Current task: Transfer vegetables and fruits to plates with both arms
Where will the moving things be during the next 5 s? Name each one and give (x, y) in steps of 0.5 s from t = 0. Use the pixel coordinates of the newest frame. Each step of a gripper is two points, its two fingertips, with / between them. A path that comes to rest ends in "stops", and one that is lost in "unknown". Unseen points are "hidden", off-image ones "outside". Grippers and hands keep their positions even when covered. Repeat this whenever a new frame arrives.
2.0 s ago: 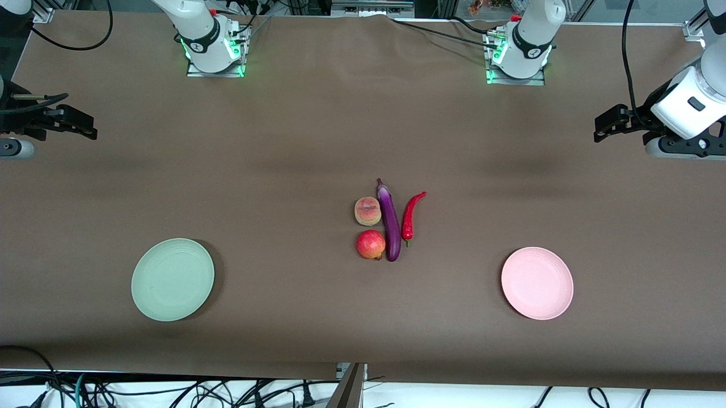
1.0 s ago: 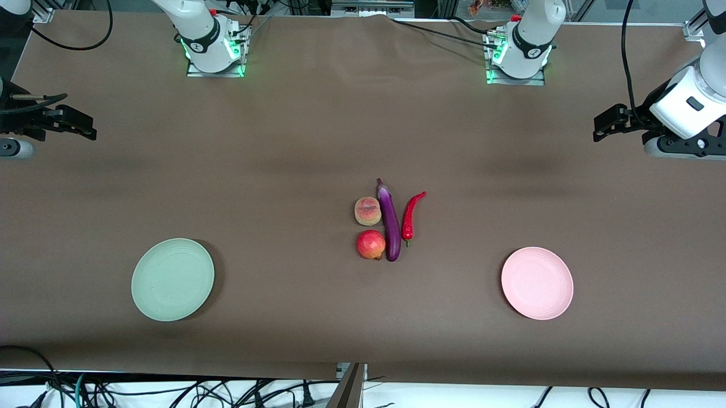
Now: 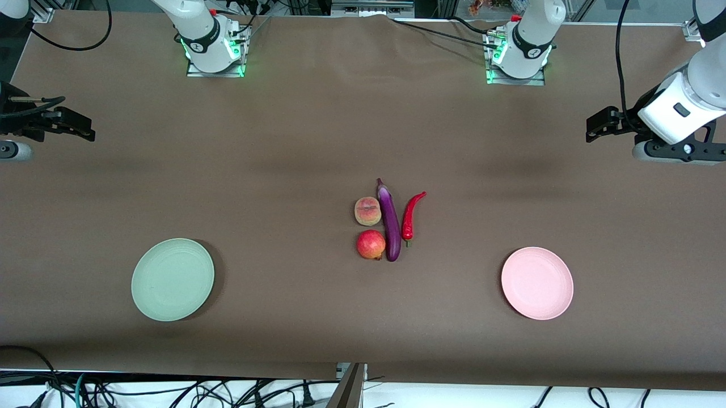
red chili pepper: (411, 215) (411, 215) (411, 215) (411, 215) (411, 215) (411, 215) (421, 220) (447, 231) (533, 256) (541, 280) (534, 283)
robot's left gripper: (589, 138)/(633, 141) (581, 138)/(625, 141) (540, 135)/(580, 143) (485, 169)/(520, 180) (424, 196)/(453, 208) (400, 201)/(424, 215) (408, 209)/(417, 215) (441, 225)/(448, 228) (527, 242)/(535, 244) (542, 271)/(549, 274) (527, 273)/(548, 282)
robot's right gripper: (45, 137)/(91, 137) (46, 138)/(92, 137) (48, 139)/(93, 139) (70, 154)/(112, 152) (126, 190)/(164, 187) (196, 215)/(229, 215) (247, 225)/(280, 223) (296, 223)/(327, 222) (332, 220)/(363, 219) (349, 216)/(378, 215) (353, 215)/(381, 214)

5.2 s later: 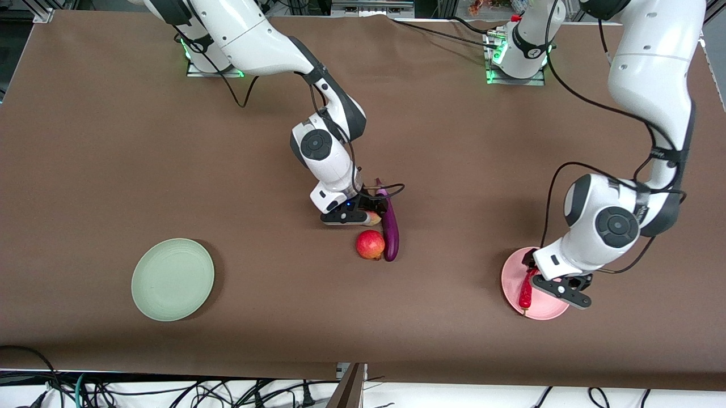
purple eggplant: (388, 220) (388, 220) (388, 220) (388, 220) (388, 220) (388, 220) (391, 222) (431, 236) (489, 255) (547, 274) (561, 280)
pink-yellow peach: (368, 211) (362, 222) (277, 240) (192, 259) (165, 268) (159, 274) hidden hidden hidden (152, 260) (152, 260)
red pomegranate: (371, 245) (370, 249) (368, 246) (365, 244) (365, 244) (365, 244) (365, 245) (365, 246) (365, 247) (365, 247) (345, 253)
robot's left gripper: (530, 269)/(561, 283) (568, 234)/(610, 248) (550, 198)/(588, 205) (467, 209)/(501, 214) (395, 218)/(428, 219) (372, 210)/(400, 212) (382, 213)/(394, 213) (413, 221)/(424, 220) (499, 237)/(512, 236) (559, 262)/(573, 265) (545, 268)/(558, 271)
robot's right gripper: (356, 216)/(381, 215) (350, 224)/(374, 224) (274, 246)/(300, 242) (175, 264)/(199, 256) (152, 276)/(177, 265) (144, 283)/(169, 272) (154, 291)/(185, 276) (222, 280)/(254, 271) (326, 260)/(357, 255) (345, 253)/(375, 246) (351, 252)/(380, 244)

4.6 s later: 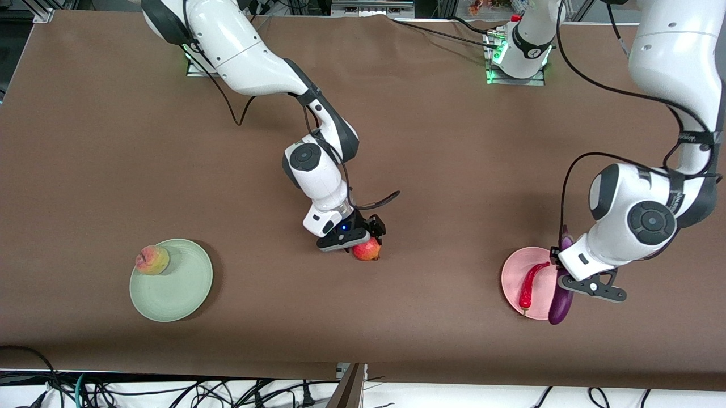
purple eggplant: (564, 280) (559, 280) (555, 280) stops
red pomegranate: (365, 247) (336, 255) (307, 263) (268, 272) (197, 281) (190, 277) (185, 275) (180, 274) stops
robot's left gripper: (559, 265)/(572, 269) (545, 268)/(557, 272) (544, 267)/(569, 274) (564, 256)/(603, 266) (599, 225)/(647, 234) (602, 176)/(649, 179) (590, 140)/(636, 141) (590, 137)/(636, 138) stops
robot's right gripper: (349, 251)/(379, 244) (352, 253)/(379, 246) (332, 260)/(359, 255) (250, 276)/(279, 270) (179, 288)/(208, 276) (172, 283)/(199, 270) (154, 280)/(186, 264) (122, 243)/(160, 228) (90, 186)/(133, 175) (42, 154)/(90, 146) (47, 139)/(94, 134)

